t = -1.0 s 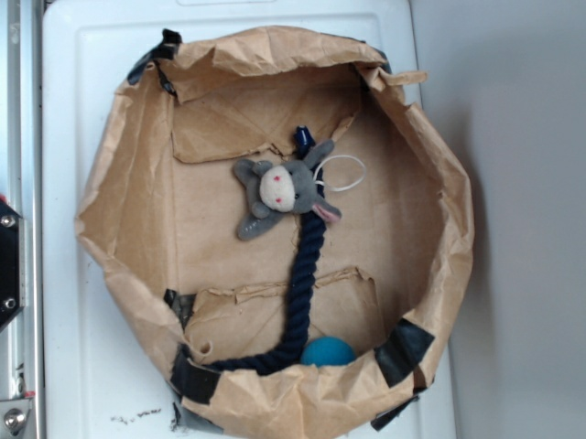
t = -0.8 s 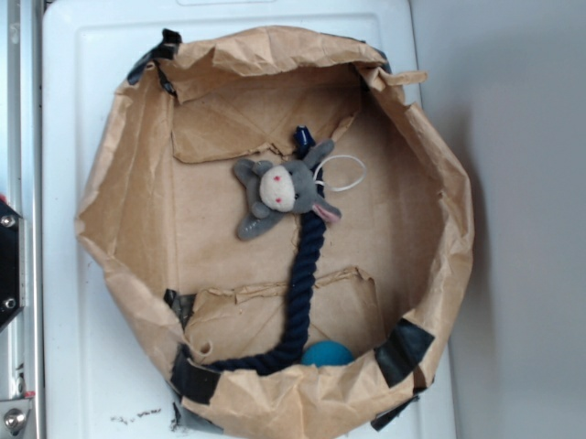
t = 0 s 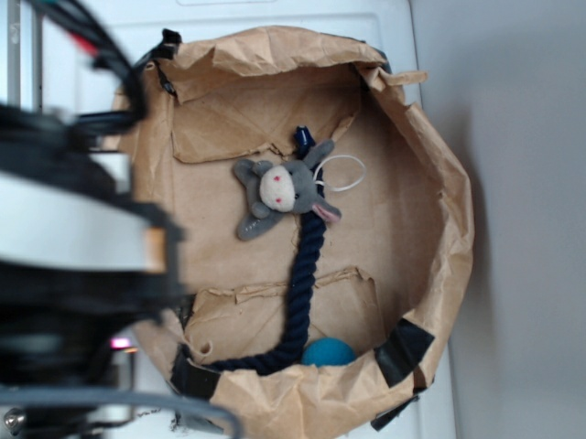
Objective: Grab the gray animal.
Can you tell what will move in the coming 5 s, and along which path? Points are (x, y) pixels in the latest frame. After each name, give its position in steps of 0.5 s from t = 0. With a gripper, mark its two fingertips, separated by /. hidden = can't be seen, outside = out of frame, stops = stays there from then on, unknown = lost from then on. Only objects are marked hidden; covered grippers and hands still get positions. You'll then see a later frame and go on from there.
black robot gripper: (87, 197)/(87, 302) (224, 181)/(221, 275) (252, 163)/(245, 247) (254, 155)/(247, 240) (278, 154)/(272, 237) (322, 145)/(314, 227) (291, 114)/(284, 197) (309, 89)/(302, 170) (305, 145)/(299, 219) (297, 159)/(290, 227) (300, 159)/(293, 219)

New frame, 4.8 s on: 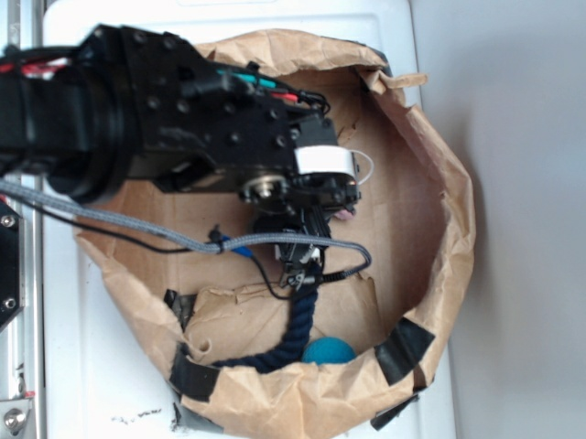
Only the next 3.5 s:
black robot gripper: (302, 157)/(295, 221) (298, 162)/(291, 214) (292, 157)/(286, 205) (287, 139)/(281, 192) (281, 122)/(275, 179) (289, 120)/(283, 181) (306, 130)/(300, 193) (320, 137)/(314, 203)

